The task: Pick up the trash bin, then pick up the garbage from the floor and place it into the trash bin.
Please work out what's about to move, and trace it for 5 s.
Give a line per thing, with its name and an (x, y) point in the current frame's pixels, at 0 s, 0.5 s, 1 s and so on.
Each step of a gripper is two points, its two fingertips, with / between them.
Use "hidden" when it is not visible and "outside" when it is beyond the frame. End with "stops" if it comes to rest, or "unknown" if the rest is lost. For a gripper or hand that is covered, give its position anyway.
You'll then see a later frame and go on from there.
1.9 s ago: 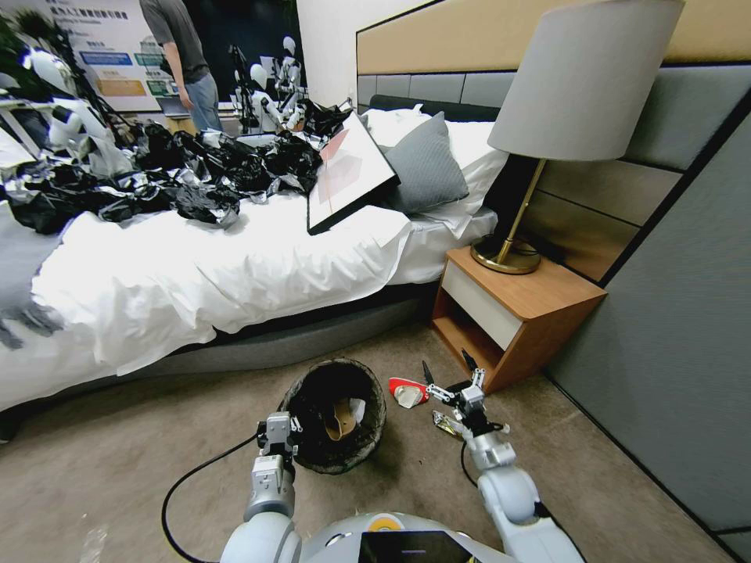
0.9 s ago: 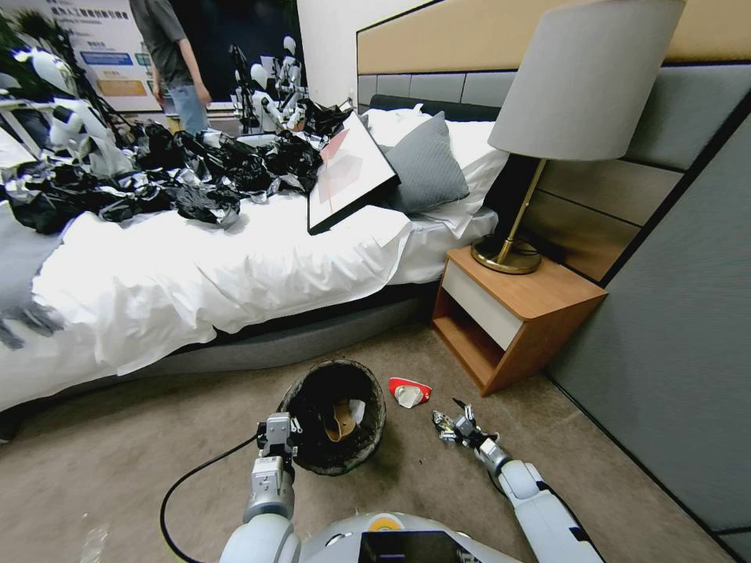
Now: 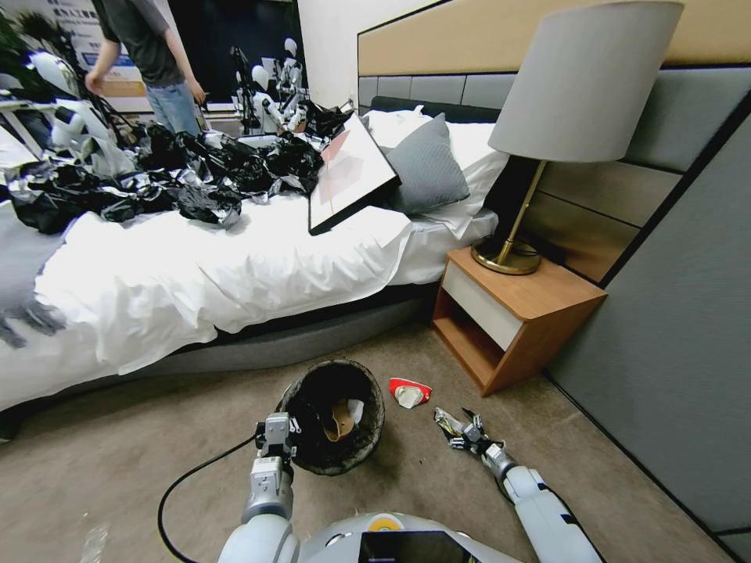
shiny snack wrapper: (451, 425) (450, 425) (450, 425) (453, 424) (455, 403) (435, 358) (381, 361) (341, 406) (337, 408) (346, 407) (351, 419)
robot's right gripper: (467, 416)/(446, 434) (460, 420)/(444, 433) (455, 424)/(446, 431) (451, 428)/(451, 428) (452, 412)/(452, 412) (429, 332)/(429, 332) (372, 343)/(372, 343) (328, 410)/(328, 410) (327, 409)/(327, 409) (336, 399)/(330, 407) (348, 395)/(326, 420)

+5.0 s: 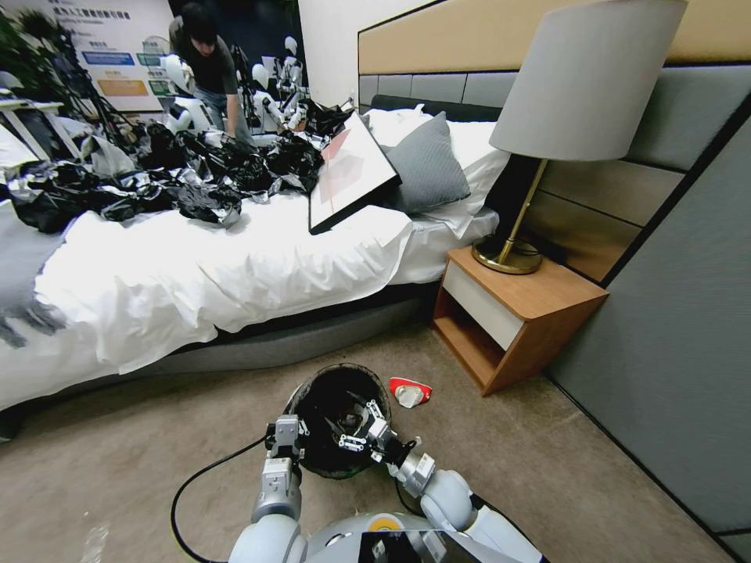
black trash bin: (337, 421) (336, 420) (334, 420) (332, 419) (331, 419) (332, 426) (333, 434) (338, 445) stops
shiny snack wrapper: (351, 419) (353, 427) (354, 432) (354, 436) (354, 441) (355, 450) (357, 458) (361, 468) stops
robot's left gripper: (295, 404)/(295, 404) (295, 404)/(295, 404) (289, 402)/(289, 402) (287, 403)/(287, 403) (287, 404)/(287, 404) (287, 404)/(287, 404) (286, 418)/(286, 418) (291, 435)/(291, 435) stops
robot's right gripper: (348, 395)/(326, 420) (364, 375)/(332, 411) (432, 338)/(387, 358) (445, 360)/(402, 374) (445, 352)/(403, 365) (443, 344)/(411, 361) (423, 352)/(404, 376) (409, 373)/(399, 402) (407, 379)/(399, 407) (410, 372)/(401, 397) (411, 374)/(400, 398)

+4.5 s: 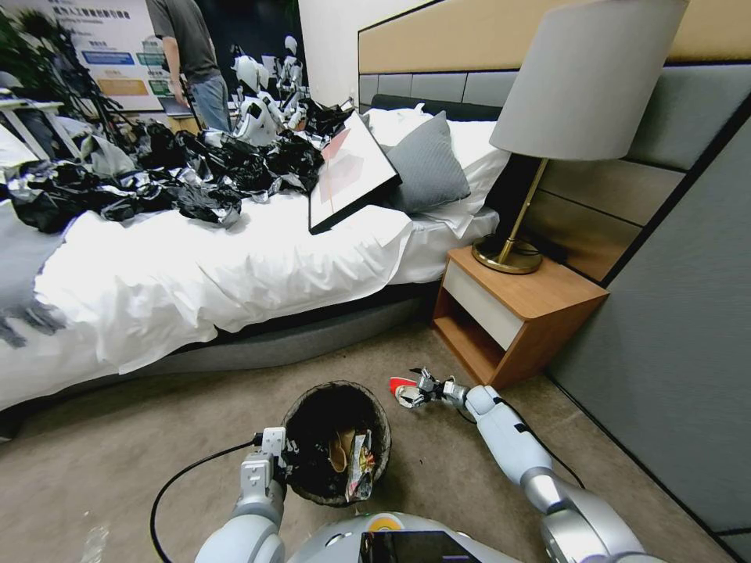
crushed red paper cup: (410, 392) (411, 392) (413, 392) (413, 388) (411, 379) (397, 339) (365, 393) (357, 430) (356, 436) (350, 435) (346, 437)
robot's right gripper: (410, 372)/(401, 397) (411, 374)/(400, 398) (408, 389)/(402, 401) (407, 394)/(407, 394) (402, 380)/(402, 380) (385, 344)/(385, 344) (354, 407)/(354, 407) (348, 444)/(348, 444) (347, 444)/(347, 444) (340, 442)/(340, 442) (339, 441)/(335, 452)

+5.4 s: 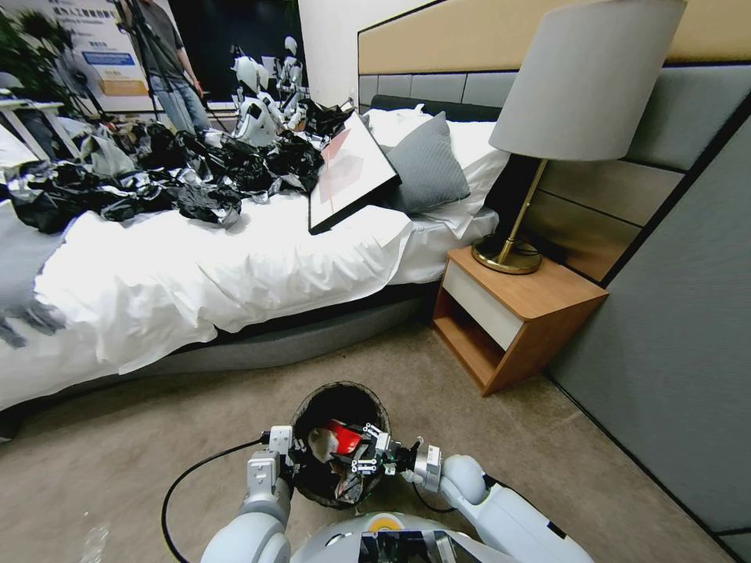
shiny snack wrapper: (353, 473) (358, 480) (357, 475) (355, 470) (354, 465) (351, 460) (350, 456) stops
crushed red paper cup: (336, 441) (336, 445) (334, 443) (331, 442) (329, 440) (325, 433) (325, 430) stops
robot's right gripper: (343, 429)/(332, 457) (344, 422)/(329, 465) (352, 380)/(330, 423) (400, 319)/(362, 348) (450, 322)/(407, 337) (456, 347)/(417, 358) (453, 349)/(415, 360) stops

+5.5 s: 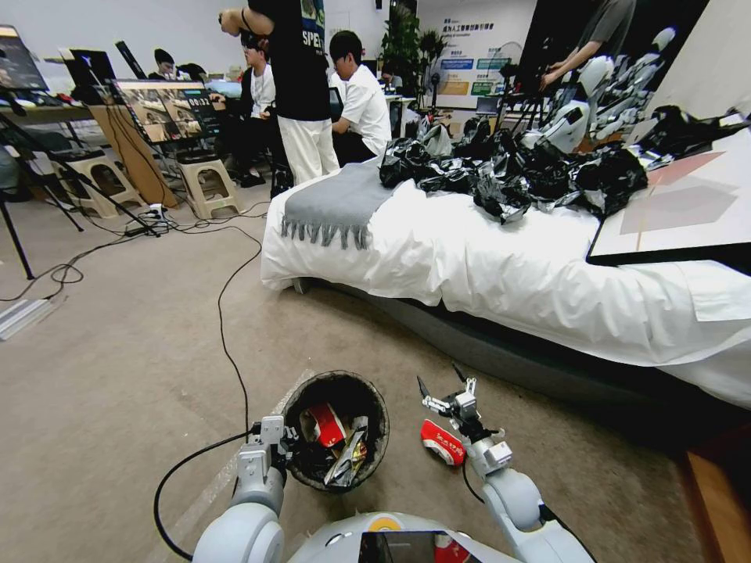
crushed red paper cup: (442, 443) (442, 443) (442, 443) (442, 443) (440, 444) (437, 435) (434, 423) (432, 411) (389, 360) (336, 407) (340, 411)
robot's right gripper: (451, 366)/(417, 380) (447, 413)/(421, 433) (452, 436)/(430, 459) (453, 441)/(433, 463) (447, 441)/(432, 457) (439, 440)/(438, 442) (439, 436)/(439, 437) (427, 403)/(427, 403) (392, 353)/(391, 353) (333, 418)/(333, 418) (339, 418)/(339, 418)

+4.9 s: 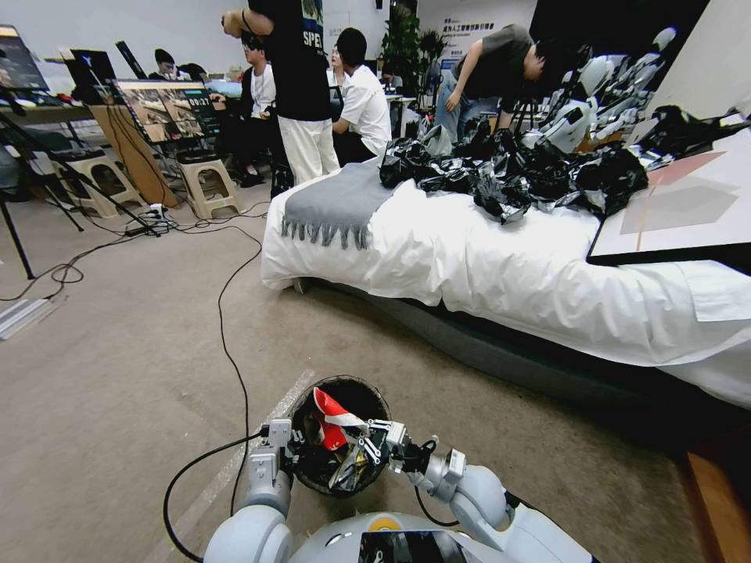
crushed red paper cup: (339, 412) (345, 408) (342, 420) (345, 427) stops
robot's right gripper: (338, 419)/(338, 420) (343, 415)/(343, 415) (348, 408)/(339, 423) (361, 401)/(339, 439) (364, 392)/(339, 433) (417, 326)/(375, 348) (463, 347)/(421, 354) (475, 355)/(433, 361) (471, 356)/(430, 363) (468, 358)/(427, 365) (471, 352)/(430, 360)

